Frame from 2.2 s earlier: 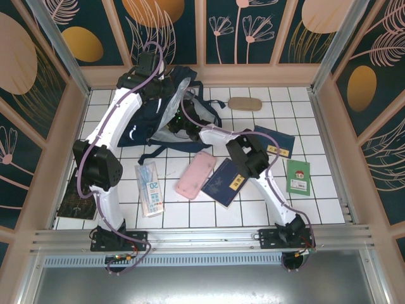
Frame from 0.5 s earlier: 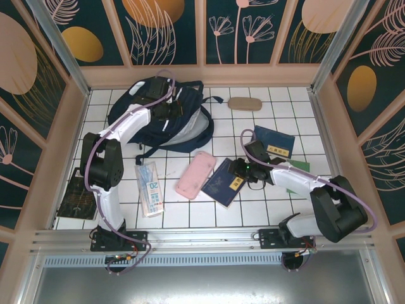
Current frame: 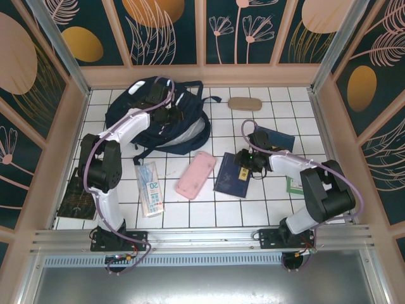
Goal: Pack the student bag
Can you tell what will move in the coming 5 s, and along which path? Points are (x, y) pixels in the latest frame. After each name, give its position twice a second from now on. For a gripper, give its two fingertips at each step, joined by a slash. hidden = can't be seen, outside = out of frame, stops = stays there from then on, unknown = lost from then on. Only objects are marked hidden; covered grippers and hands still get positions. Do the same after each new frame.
navy book with yellow label: (234, 175) (237, 173) (238, 172) (238, 172) (237, 172) (233, 172) (233, 169) (234, 161) (236, 145) (235, 138) (235, 135)
robot's left gripper: (175, 118)/(179, 117) (198, 135)/(204, 134) (221, 158)/(229, 156) (217, 162)/(226, 161) (215, 164)/(224, 163) (215, 172)/(225, 171) (220, 172)/(227, 170) (228, 165)/(229, 164) (229, 146)/(230, 145) (228, 140)/(229, 140) (211, 125)/(220, 121)
robot's right gripper: (238, 161)/(245, 164) (244, 154)/(254, 158) (250, 175)/(257, 179) (249, 175)/(256, 178) (249, 175)/(254, 178) (246, 175)/(249, 177) (245, 175)/(247, 177) (241, 170)/(250, 175) (241, 143)/(245, 152) (244, 141)/(244, 142) (245, 136)/(245, 137)

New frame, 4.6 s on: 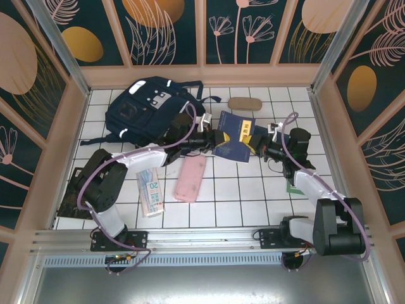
navy backpack: (157, 115) (158, 116) (158, 116) (157, 116) (159, 117) (161, 118) stops
navy book with yellow label: (234, 137) (235, 134) (234, 133) (229, 131) (207, 123) (185, 116) (172, 111) hidden hidden hidden hidden
blue book with yellow label: (272, 142) (272, 142) (272, 142) (272, 142) (272, 142) (272, 142) (272, 142) (272, 142) (272, 142) (268, 142) (259, 143)
robot's left gripper: (227, 140)/(228, 139) (203, 117)/(213, 115) (183, 124)/(194, 127) (183, 125)/(183, 125) (177, 108)/(177, 108) (167, 92)/(167, 92) (170, 91)/(170, 91) (170, 92)/(170, 92) (170, 97)/(170, 97) (173, 108)/(174, 108) (169, 111)/(178, 107)
robot's right gripper: (244, 140)/(244, 140) (245, 136)/(245, 137) (244, 135)/(245, 135) (241, 133)/(242, 134) (224, 128)/(225, 129) (199, 113)/(199, 114) (171, 109)/(171, 110) (167, 105)/(173, 113) (180, 112)/(189, 120) (228, 121)/(237, 128) (260, 135)/(269, 142)

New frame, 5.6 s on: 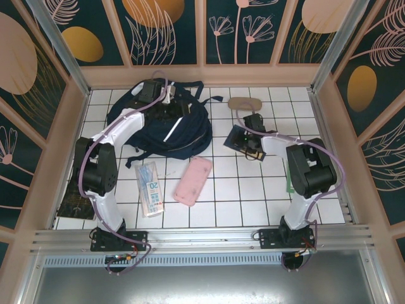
blue book with yellow label: (248, 143) (244, 146) (244, 146) (248, 142) (248, 139) (248, 139) (243, 144) (239, 149) stops
robot's left gripper: (179, 114)/(188, 111) (206, 115)/(213, 113) (224, 125)/(231, 123) (226, 133)/(232, 132) (225, 152)/(231, 151) (219, 134)/(226, 133) (217, 127)/(224, 125) (223, 140)/(230, 139) (222, 144)/(229, 143) (224, 144)/(230, 143) (232, 139)/(237, 137)
robot's right gripper: (234, 141)/(243, 145) (233, 149)/(242, 153) (243, 164)/(247, 166) (257, 154)/(260, 156) (261, 146)/(263, 147) (236, 137)/(237, 137) (228, 150)/(229, 150) (243, 152)/(249, 156) (247, 158)/(252, 162) (245, 156)/(249, 159) (245, 156)/(250, 160)

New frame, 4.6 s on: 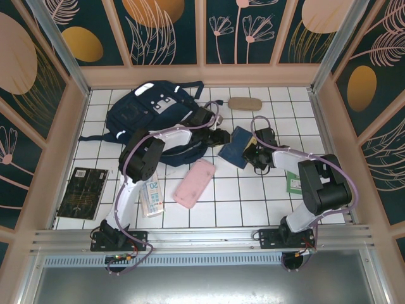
navy backpack: (158, 122) (158, 122) (158, 122) (158, 122) (158, 122) (158, 122) (158, 122) (158, 122) (158, 122) (162, 122) (170, 122)
blue book with yellow label: (238, 148) (239, 147) (239, 146) (239, 145) (242, 137) (244, 127) (243, 129) (238, 133) (231, 135) (214, 131) (187, 115)
robot's left gripper: (225, 143)/(230, 142) (231, 139)/(236, 138) (229, 141)/(234, 139) (232, 152)/(236, 150) (236, 144)/(237, 143) (240, 128)/(241, 127) (232, 131)/(236, 129) (187, 126)/(197, 127) (184, 131)/(184, 131) (180, 103)/(180, 103) (176, 89)/(176, 89)
robot's right gripper: (245, 156)/(249, 160) (245, 156)/(250, 160) (245, 156)/(250, 160) (245, 154)/(249, 158) (249, 141)/(257, 151) (253, 127)/(255, 136) (252, 130)/(253, 131) (247, 135)/(248, 136) (243, 135)/(243, 136) (227, 134)/(227, 135) (198, 116)/(198, 117)

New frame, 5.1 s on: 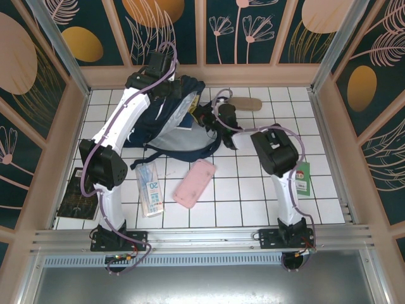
black book with barcode: (82, 193) (82, 193) (82, 193) (82, 193) (82, 193) (86, 190) (97, 183) (108, 178) (109, 177) (110, 176) (114, 174)
robot's left gripper: (177, 89)/(177, 89) (178, 90)/(178, 90) (183, 91)/(183, 91) (168, 97)/(181, 95) (100, 150)/(118, 135) (94, 188)/(107, 169) (112, 173)/(118, 155) (129, 158)/(134, 141) (93, 172)/(103, 153) (93, 189)/(101, 170) (98, 184)/(104, 167)
robot's right gripper: (192, 111)/(192, 112) (174, 107)/(179, 114) (196, 107)/(202, 115) (206, 115)/(215, 121) (194, 122)/(204, 127) (187, 123)/(198, 127) (186, 125)/(197, 129) (175, 124)/(185, 127) (140, 144)/(149, 144) (126, 160)/(134, 159) (131, 164)/(138, 162)

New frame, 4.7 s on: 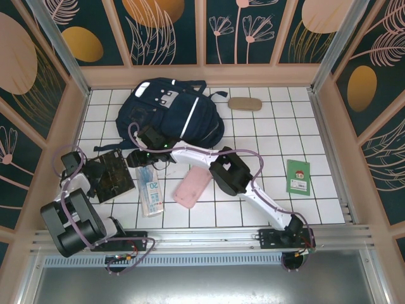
black book with barcode: (111, 176) (116, 173) (122, 170) (124, 169) (123, 163) (123, 162) (108, 136) (135, 113) (163, 110) (170, 105) (186, 107)
clear stationery pack: (149, 189) (154, 187) (158, 185) (160, 184) (161, 182) (161, 182) (160, 186) stops
robot's left gripper: (95, 188)/(102, 170) (101, 181)/(108, 164) (111, 184)/(118, 168) (111, 185)/(118, 169) (120, 170)/(123, 157) (122, 168)/(123, 166) (107, 142)/(108, 139) (131, 119)/(132, 117) (159, 115)/(160, 114) (165, 110)/(166, 109) (169, 114)/(169, 113)
robot's right gripper: (129, 164)/(137, 162) (132, 164)/(138, 163) (135, 163)/(141, 161) (136, 163)/(140, 162) (139, 160)/(143, 159) (137, 161)/(145, 159) (153, 136)/(164, 135) (175, 120)/(186, 122) (181, 109)/(190, 114) (179, 108)/(183, 116) (184, 111)/(185, 113)

